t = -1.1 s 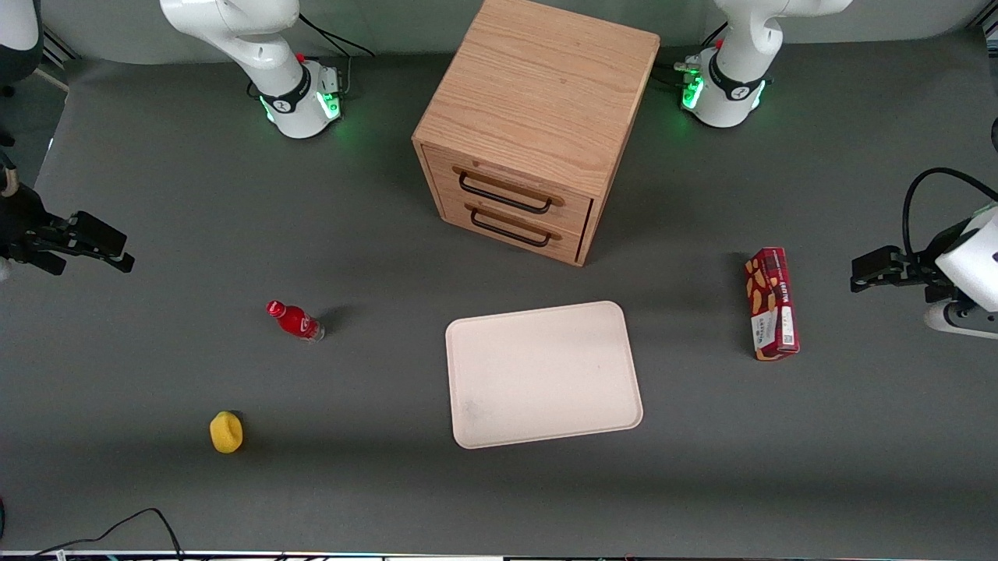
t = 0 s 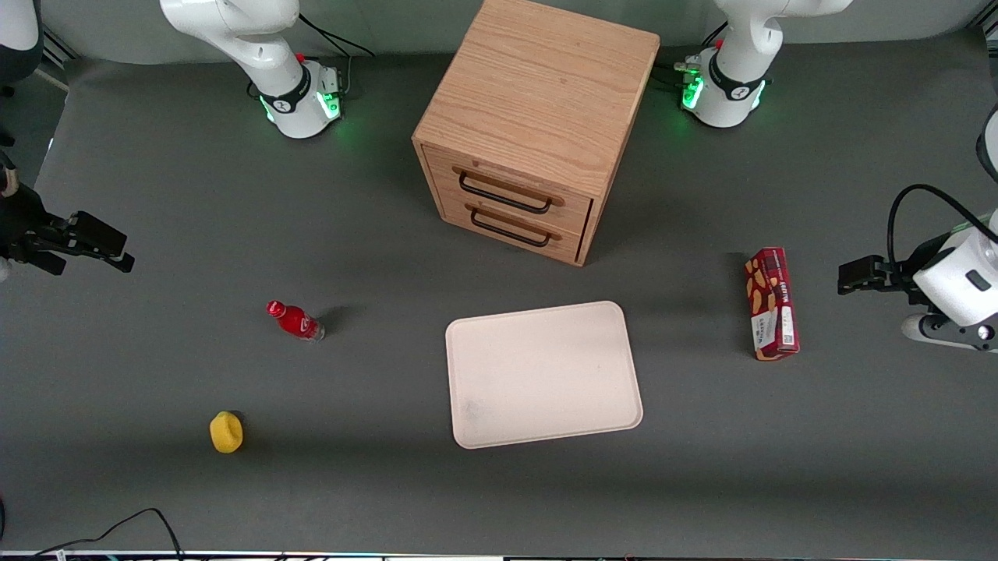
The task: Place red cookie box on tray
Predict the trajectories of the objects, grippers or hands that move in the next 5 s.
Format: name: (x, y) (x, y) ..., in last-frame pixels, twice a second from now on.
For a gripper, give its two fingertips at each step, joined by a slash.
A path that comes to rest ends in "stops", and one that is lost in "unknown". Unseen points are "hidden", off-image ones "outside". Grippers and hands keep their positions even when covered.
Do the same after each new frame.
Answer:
red cookie box: (772, 304) (772, 304) (772, 304) (772, 304) (771, 304) (768, 305) (739, 311) (634, 328) (607, 340) (599, 348) (599, 349)
gripper: (842, 288)/(907, 297) (811, 302)/(869, 311) (772, 319)/(822, 326) (762, 316)/(808, 323) (769, 304)/(796, 308) (775, 306)/(778, 306) (742, 317)/(746, 317) (637, 336)/(640, 336) (602, 349)/(606, 349) (599, 355)/(607, 354) (603, 368)/(645, 360)

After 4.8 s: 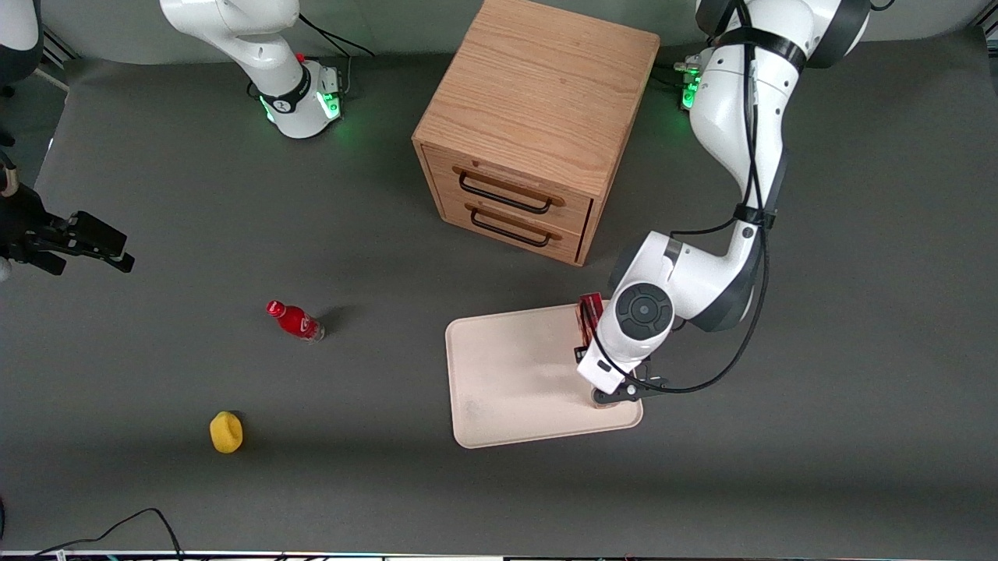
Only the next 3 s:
gripper: (596, 361)/(622, 357) (636, 362)/(685, 350) (753, 333)/(811, 329) (829, 313)/(890, 310) (856, 270)/(918, 267) (867, 265)/(933, 262) (858, 276)/(924, 274)

